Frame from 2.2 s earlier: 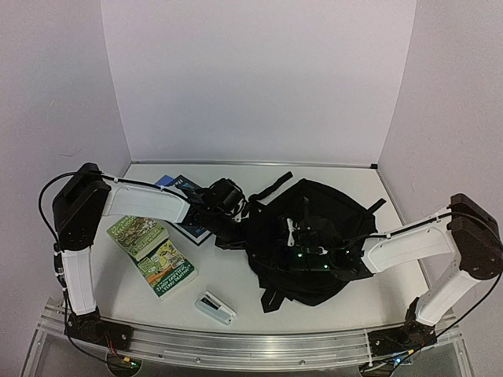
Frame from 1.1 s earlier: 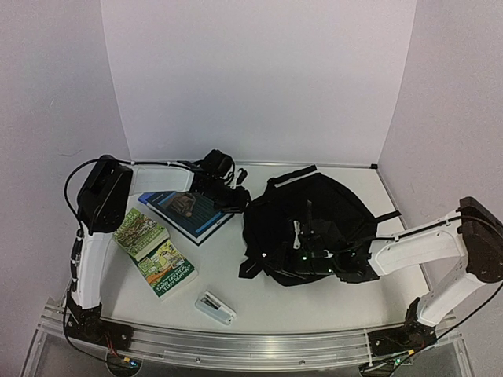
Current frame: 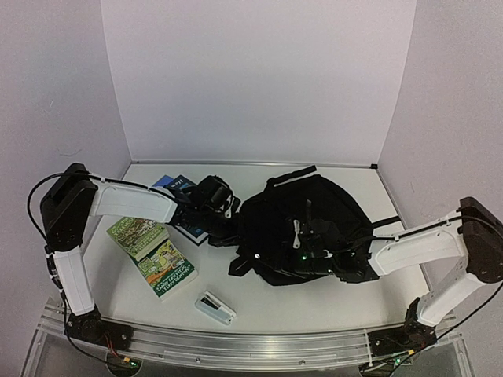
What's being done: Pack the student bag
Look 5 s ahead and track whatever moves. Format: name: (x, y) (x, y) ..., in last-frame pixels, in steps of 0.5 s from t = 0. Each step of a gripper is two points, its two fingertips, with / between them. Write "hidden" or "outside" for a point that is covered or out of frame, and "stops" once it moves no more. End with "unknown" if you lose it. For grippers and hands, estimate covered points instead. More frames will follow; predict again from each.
black backpack: (303, 230) (290, 229) (280, 228) (280, 228) (280, 228) (280, 228) (280, 228) (279, 228) (281, 227) (284, 227) (286, 226)
left gripper: (241, 238)/(240, 242) (225, 235)/(223, 239) (214, 233)/(213, 236) (215, 231)/(214, 234) (214, 228)/(213, 232) (213, 232)/(212, 235) (212, 235)/(211, 239) (211, 238)/(210, 241) (208, 237)/(207, 240) (205, 235)/(203, 238) (203, 234)/(201, 236)
right gripper: (259, 257)/(259, 261) (286, 258)/(287, 262) (309, 255)/(310, 263) (300, 238)/(302, 252) (264, 212)/(267, 226) (247, 222)/(249, 232) (229, 232)/(231, 238) (215, 240)/(216, 243) (249, 228)/(251, 232) (290, 214)/(292, 218) (326, 203)/(327, 207)

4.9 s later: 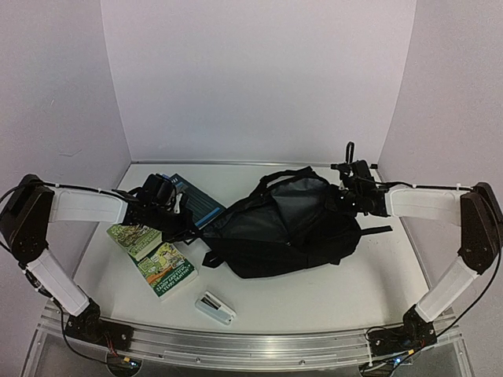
light green 65-Storey Treehouse book: (138, 234) (138, 234) (138, 234) (138, 234) (138, 234) (138, 234) (140, 232) (139, 223) (138, 195) (169, 172) (200, 164)
left gripper: (201, 234)/(200, 236) (214, 233)/(212, 236) (214, 207)/(199, 227) (206, 208)/(179, 228) (180, 214)/(152, 236) (130, 227)/(120, 256) (130, 230)/(125, 252) (129, 225)/(125, 237) (128, 195)/(124, 206) (159, 172)/(155, 183) (191, 165)/(186, 176)
right gripper: (327, 202)/(328, 206) (317, 211)/(318, 216) (305, 204)/(308, 215) (301, 201)/(307, 218) (297, 198)/(305, 217) (294, 194)/(302, 214) (295, 195)/(303, 215) (296, 193)/(303, 213) (285, 178)/(292, 200) (247, 176)/(258, 202) (219, 184)/(233, 215)

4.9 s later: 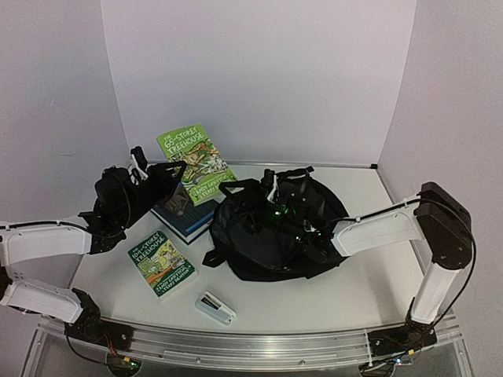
light green 65-Storey Treehouse book: (196, 163) (209, 166) (212, 163) (229, 161) (262, 163) (244, 183) (238, 190) (235, 191) (218, 205) (223, 202) (241, 216)
left gripper: (187, 164)/(182, 175) (201, 166)/(196, 177) (201, 163)/(196, 177) (188, 155)/(174, 180) (200, 173)/(182, 187) (209, 178)/(199, 186) (210, 183)/(203, 189) (209, 186)/(201, 192) (198, 202)/(192, 209) (202, 197)/(195, 206) (223, 212)/(215, 220)
right gripper: (220, 186)/(233, 217) (216, 179)/(232, 208) (222, 171)/(231, 188) (237, 168)/(244, 181) (273, 166)/(279, 176) (263, 183)/(271, 188) (260, 185)/(268, 190) (258, 182)/(266, 187) (284, 175)/(291, 191) (298, 202)/(301, 207) (299, 184)/(301, 188)

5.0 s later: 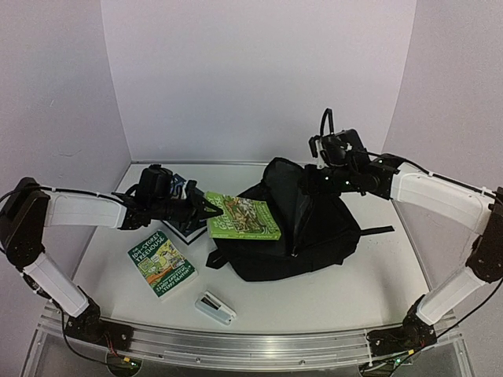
light green 65-Storey Treehouse book: (241, 216) (257, 216) (278, 211) (296, 215) (296, 220) (296, 225) (295, 225) (295, 225) (295, 225) hidden hidden
left gripper: (223, 212)/(215, 220) (241, 212)/(233, 220) (264, 207)/(256, 215) (279, 208)/(272, 216) (274, 199)/(264, 212) (269, 191)/(257, 208) (226, 196)/(208, 218) (182, 206)/(159, 232) (154, 233)/(135, 260) (146, 248)/(133, 272) (147, 253)/(137, 273)
right gripper: (299, 183)/(301, 188) (295, 183)/(298, 187) (290, 181)/(293, 186) (290, 182)/(292, 187) (301, 190)/(303, 194) (311, 198)/(314, 202) (320, 202)/(323, 207) (320, 202)/(323, 210) (280, 186)/(286, 206) (209, 229)/(221, 242) (177, 254)/(190, 262)

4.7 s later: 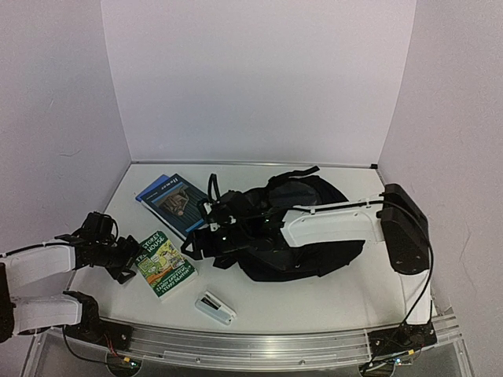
dark green 104-Storey Treehouse book: (162, 264) (162, 264) (162, 263) (160, 255) (169, 230) (209, 218) (229, 218) (224, 218) (218, 218) (218, 214) (223, 210)
left gripper: (145, 251)/(135, 274) (147, 255)/(139, 272) (148, 258)/(141, 271) (142, 234)/(131, 253) (142, 196)/(125, 220) (181, 195)/(168, 210) (201, 198)/(190, 208) (199, 202)/(189, 212) (197, 207)/(189, 215) (200, 207)/(192, 215) (207, 205)/(199, 213)
right gripper: (182, 250)/(196, 258) (174, 257)/(187, 265) (170, 260)/(182, 267) (169, 251)/(180, 257) (179, 226)/(189, 232) (224, 212)/(234, 217) (253, 206)/(263, 211) (273, 190)/(283, 199) (292, 175)/(303, 187) (308, 179)/(319, 192) (317, 200)/(324, 209)

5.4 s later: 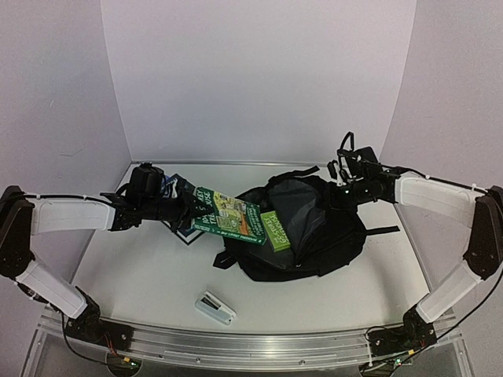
dark green 104-Storey Treehouse book: (228, 215) (252, 214) (276, 217) (278, 222) (285, 224) (296, 224) (301, 224) stops
left gripper: (214, 210)/(206, 218) (240, 209)/(233, 217) (266, 212)/(258, 220) (266, 216)/(258, 224) (272, 217)/(264, 225) (281, 217)/(274, 225) (271, 204)/(258, 214) (227, 183)/(204, 199) (183, 188)/(163, 210) (143, 188)/(132, 210) (152, 201)/(144, 221)
right gripper: (317, 203)/(321, 207) (320, 187)/(323, 192) (320, 186)/(323, 191) (321, 185)/(324, 190) (321, 186)/(324, 190) (322, 188)/(325, 192) (330, 198)/(333, 203) (338, 205)/(344, 215) (336, 190)/(348, 209) (345, 174)/(360, 189) (344, 175)/(359, 189)

